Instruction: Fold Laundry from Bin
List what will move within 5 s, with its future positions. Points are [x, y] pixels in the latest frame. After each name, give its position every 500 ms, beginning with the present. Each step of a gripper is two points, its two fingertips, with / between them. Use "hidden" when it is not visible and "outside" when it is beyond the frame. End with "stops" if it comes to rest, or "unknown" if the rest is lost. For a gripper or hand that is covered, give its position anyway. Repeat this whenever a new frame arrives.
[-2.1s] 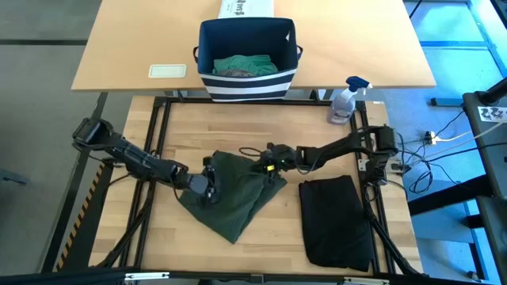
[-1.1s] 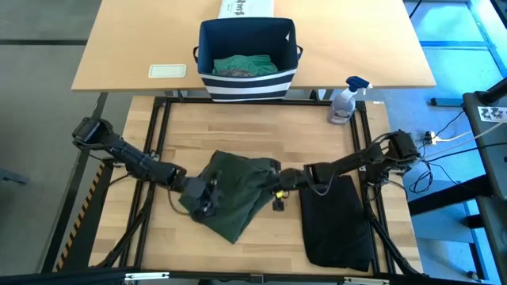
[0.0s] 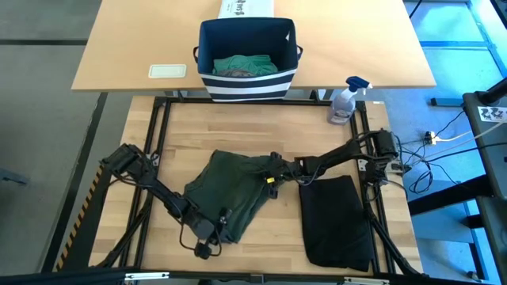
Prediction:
robot's left gripper: [230, 242]/[229, 244] [225, 252]/[224, 255] [221, 221]/[220, 224] [219, 190]/[219, 193] [215, 183]/[214, 186] [219, 186]/[218, 190] [204, 177]/[203, 181] stops
robot's right gripper: [258, 177]/[258, 177] [252, 179]/[252, 179] [244, 193]/[244, 193] [247, 219]/[247, 219] [252, 220]/[252, 220] [238, 210]/[238, 210] [275, 180]/[275, 180] [278, 191]/[278, 191] [278, 195]/[278, 195] stops

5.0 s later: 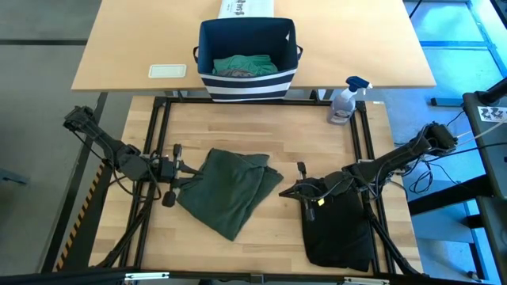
robot's left gripper: [204, 176]/[203, 179] [204, 177]/[204, 181] [204, 203]/[202, 206] [195, 208]/[193, 211] [197, 210]/[194, 215] [201, 202]/[194, 214] [200, 203]/[192, 213] [197, 207]/[189, 216] [201, 196]/[195, 204] [201, 199]/[199, 203] [203, 203]/[203, 203]
robot's right gripper: [279, 196]/[279, 195] [279, 196]/[279, 195] [279, 196]/[279, 195] [279, 196]/[279, 195] [279, 194]/[279, 194] [279, 209]/[279, 208] [277, 207]/[277, 206] [274, 196]/[274, 196] [274, 194]/[274, 194] [252, 205]/[252, 204] [243, 227]/[237, 212]

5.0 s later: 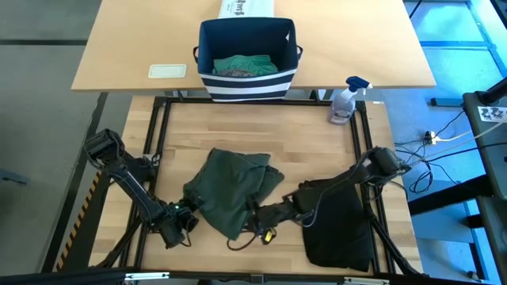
dark green folded shirt: [231, 190] [233, 191] [236, 192] [236, 190] [233, 193] [228, 200] [228, 200] [227, 204] stops
robot's left gripper: [203, 203]/[203, 203] [204, 204]/[204, 205] [208, 204]/[208, 204] [207, 205]/[207, 205] [201, 211]/[201, 211] [203, 228]/[203, 228] [207, 228]/[204, 232] [205, 226]/[200, 236] [187, 229]/[181, 237] [188, 224]/[182, 229] [190, 224]/[184, 229]
robot's right gripper: [243, 227]/[237, 212] [250, 230]/[242, 217] [249, 222]/[242, 211] [245, 215]/[241, 207] [244, 221]/[244, 221] [254, 223]/[254, 223] [265, 224]/[265, 223] [263, 231]/[262, 222] [260, 246]/[256, 236] [263, 236]/[256, 228] [262, 231]/[256, 225]

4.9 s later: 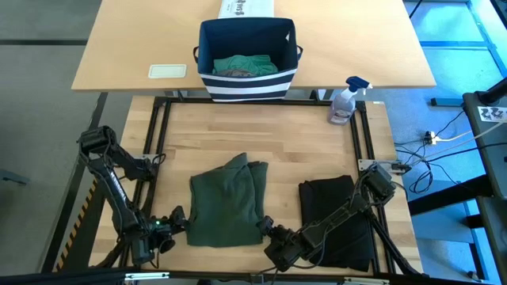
dark green folded shirt: [227, 204] [227, 204] [227, 204] [226, 205] [225, 206] [224, 203] [223, 200] [222, 198] [222, 195] stops
robot's left gripper: [190, 224]/[184, 230] [191, 226]/[186, 230] [197, 222]/[193, 226] [197, 222]/[192, 226] [195, 219]/[191, 224] [195, 242]/[191, 251] [198, 242]/[195, 252] [194, 233]/[193, 243] [196, 228]/[197, 238] [193, 225]/[196, 234] [196, 228]/[200, 237]
robot's right gripper: [263, 230]/[256, 224] [262, 233]/[254, 228] [252, 232]/[245, 227] [249, 230]/[248, 229] [243, 233]/[243, 232] [238, 229]/[238, 229] [236, 220]/[236, 220] [234, 214]/[234, 214] [231, 202]/[231, 201] stops

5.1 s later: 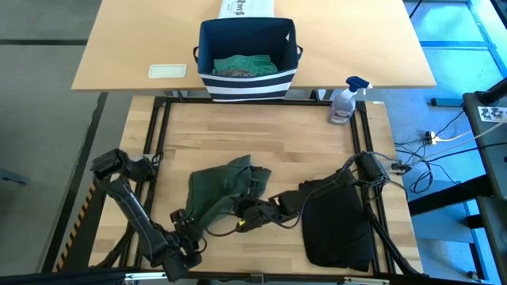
dark green folded shirt: [223, 192] [224, 189] [228, 191] [229, 193] [231, 192] [231, 190] [232, 189] [232, 190] [230, 202] [229, 210] [224, 215]
robot's left gripper: [197, 227]/[200, 237] [192, 218]/[195, 225] [196, 219]/[196, 219] [204, 217]/[204, 217] [216, 208]/[216, 208] [218, 203]/[218, 203] [217, 201]/[217, 201] [211, 207]/[211, 207] [198, 236]/[198, 236] [198, 236]/[198, 236] [201, 245]/[201, 245]
robot's right gripper: [229, 199]/[229, 199] [231, 202]/[231, 202] [247, 214]/[248, 205] [233, 237]/[233, 220] [228, 233]/[230, 216] [230, 232]/[235, 216] [236, 236]/[240, 220] [248, 224]/[249, 221] [251, 240]/[251, 240] [252, 237]/[252, 237] [250, 243]/[250, 243]

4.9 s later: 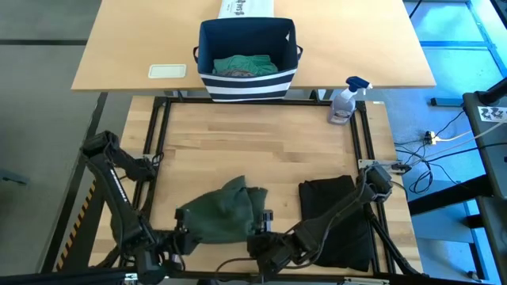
dark green folded shirt: [224, 215] [222, 215] [222, 212] [224, 207] [226, 202] [227, 202] [228, 193] [229, 175] [227, 184] [226, 190] [226, 190]
robot's left gripper: [200, 240]/[200, 240] [202, 237]/[202, 237] [196, 233]/[196, 233] [198, 223]/[198, 223] [198, 220]/[198, 220] [201, 237]/[201, 237] [200, 198]/[200, 198] [203, 176]/[203, 176] [203, 208]/[203, 208] [200, 221]/[198, 226] [210, 196]/[208, 207]
robot's right gripper: [250, 239]/[250, 239] [246, 241]/[246, 241] [245, 231]/[245, 231] [250, 223]/[250, 223] [255, 220]/[255, 220] [263, 234]/[263, 234] [250, 202]/[250, 202] [250, 176]/[250, 176] [258, 208]/[258, 206] [264, 219]/[264, 212] [255, 188]/[258, 179]

